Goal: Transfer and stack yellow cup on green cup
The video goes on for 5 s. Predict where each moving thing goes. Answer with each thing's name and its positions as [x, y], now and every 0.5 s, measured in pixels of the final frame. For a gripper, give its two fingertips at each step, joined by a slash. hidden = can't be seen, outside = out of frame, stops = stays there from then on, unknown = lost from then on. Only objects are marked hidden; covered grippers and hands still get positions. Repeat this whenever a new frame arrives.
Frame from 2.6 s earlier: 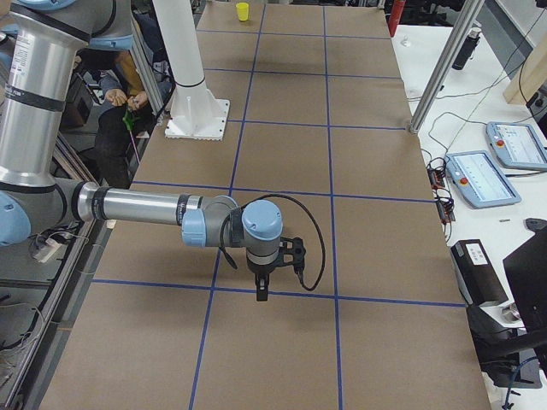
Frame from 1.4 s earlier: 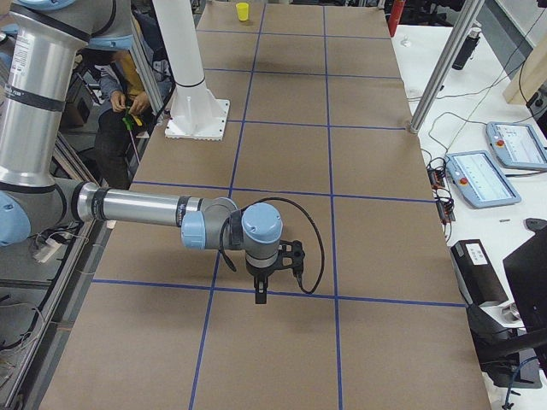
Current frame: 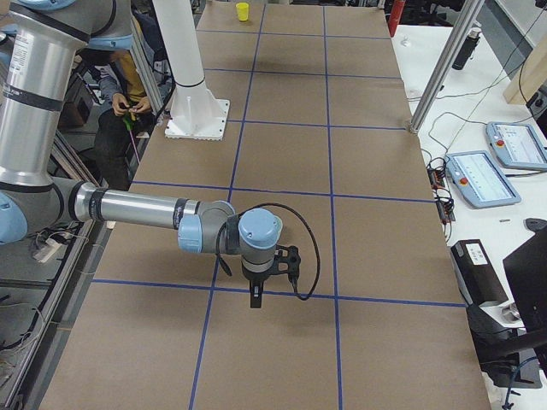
robot's left gripper: outside outside outside outside outside outside outside outside outside [254, 4]/[264, 3] [252, 10]/[262, 7]

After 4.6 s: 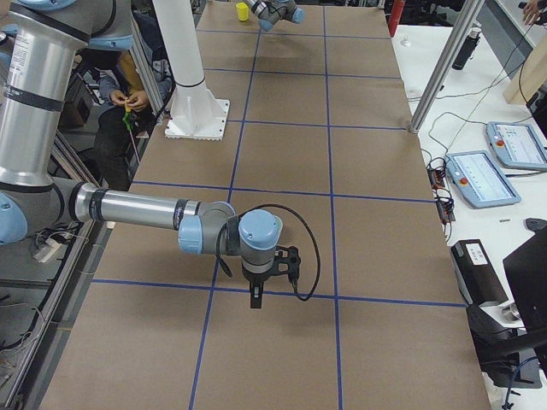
robot's left gripper: [253, 6]/[264, 4] [251, 11]/[261, 7] [243, 12]/[251, 7] [237, 13]/[243, 7] [235, 15]/[241, 9] [234, 17]/[240, 11] [233, 16]/[237, 12] [233, 14]/[237, 11] [232, 2]/[237, 0] outside outside
robot's right gripper: [257, 273]/[256, 302] [257, 273]/[256, 303] [257, 272]/[257, 302] [259, 272]/[259, 301] [258, 272]/[259, 302] [259, 271]/[259, 301] [260, 271]/[260, 300] [261, 269]/[262, 299] [264, 267]/[265, 297] [266, 266]/[268, 295] [271, 263]/[274, 292]

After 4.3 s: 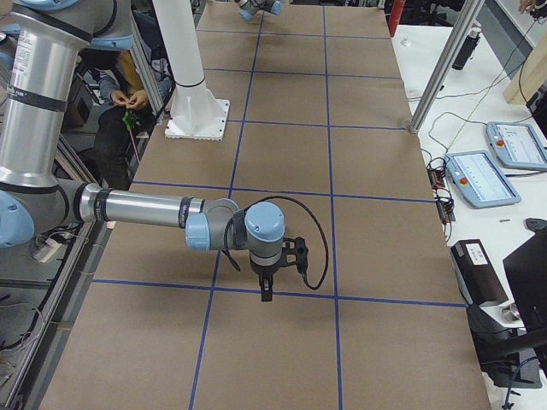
yellow cup: hidden hidden hidden hidden hidden hidden hidden hidden [333, 6] [323, 12] [312, 19]
robot's left gripper: outside outside outside outside outside outside outside outside/[341, 1] [338, 10]/[334, 15] [323, 24]/[313, 26] [316, 31]/[303, 31]
robot's right gripper: [265, 266]/[266, 296] [269, 264]/[271, 293] [274, 261]/[278, 289] [276, 260]/[280, 288] [277, 260]/[281, 289] [275, 262]/[279, 291] [275, 262]/[279, 291] [275, 262]/[279, 291] [276, 261]/[280, 290] [277, 259]/[281, 288] [291, 246]/[298, 274]

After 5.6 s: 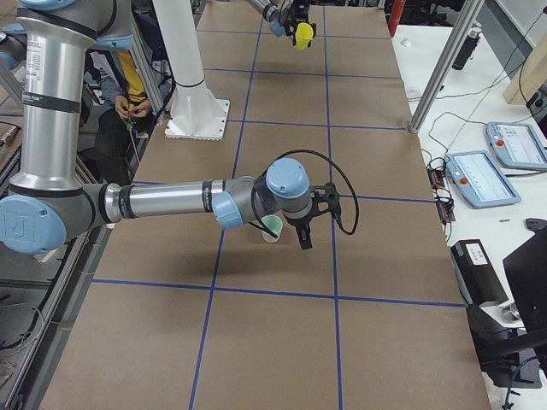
yellow cup: [303, 36] [299, 50] [296, 63] [294, 66] [293, 70] [291, 73] [291, 73] [290, 73] [289, 74] [288, 75] [292, 79]
robot's left gripper: [308, 48]/[294, 47] [302, 65]/[288, 64] [302, 75]/[288, 74] [302, 77]/[288, 77] [298, 81]/[284, 81] [297, 82]/[283, 82] [297, 82]/[283, 82] [296, 82]/[282, 83] [294, 83]/[279, 83] [293, 81]/[273, 80] [296, 80]/[277, 80]
robot's right gripper: [301, 212]/[307, 241] [309, 147]/[313, 172] [300, 101]/[305, 122] [289, 81]/[291, 101] [284, 68]/[284, 87] [288, 66]/[286, 84] [290, 71]/[288, 88] [287, 72]/[286, 89] [286, 80]/[286, 81] [288, 81]/[288, 82] [291, 86]/[291, 87]

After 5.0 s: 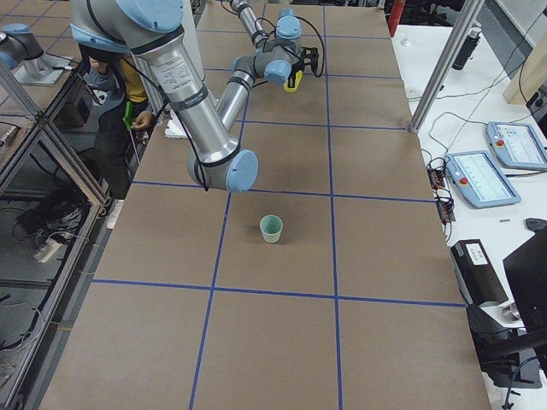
yellow cup: [292, 79] [318, 103] [341, 128] [336, 165] [329, 195] [316, 202] [308, 201] [299, 200] [292, 200] [285, 203] [279, 208]
robot's left gripper: [296, 80]/[277, 80] [303, 79]/[283, 80] [320, 75]/[302, 79] [342, 59]/[327, 67] [343, 37]/[333, 46] [340, 8]/[331, 18] outside outside outside stops
robot's right gripper: [292, 87]/[292, 87] [319, 102]/[319, 102] [343, 136]/[343, 137] [342, 174]/[342, 175] [332, 202]/[333, 203] [317, 209]/[317, 210] [305, 211]/[305, 212] [300, 208]/[300, 209] [291, 204]/[291, 205] [285, 208]/[285, 209] [274, 216]/[274, 217]

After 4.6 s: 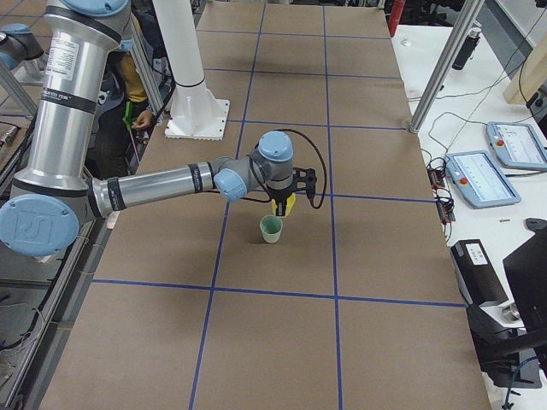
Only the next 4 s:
yellow cup: [284, 204] [278, 209] [273, 214] [272, 218] [272, 222] stops
robot's right gripper: [283, 211]/[283, 212] [273, 218]/[272, 219] [272, 220]/[272, 221] [273, 222]/[273, 223] [274, 214]/[273, 230] [276, 213]/[276, 237] [284, 239]/[287, 266] [280, 252]/[282, 281] [278, 254]/[279, 284]

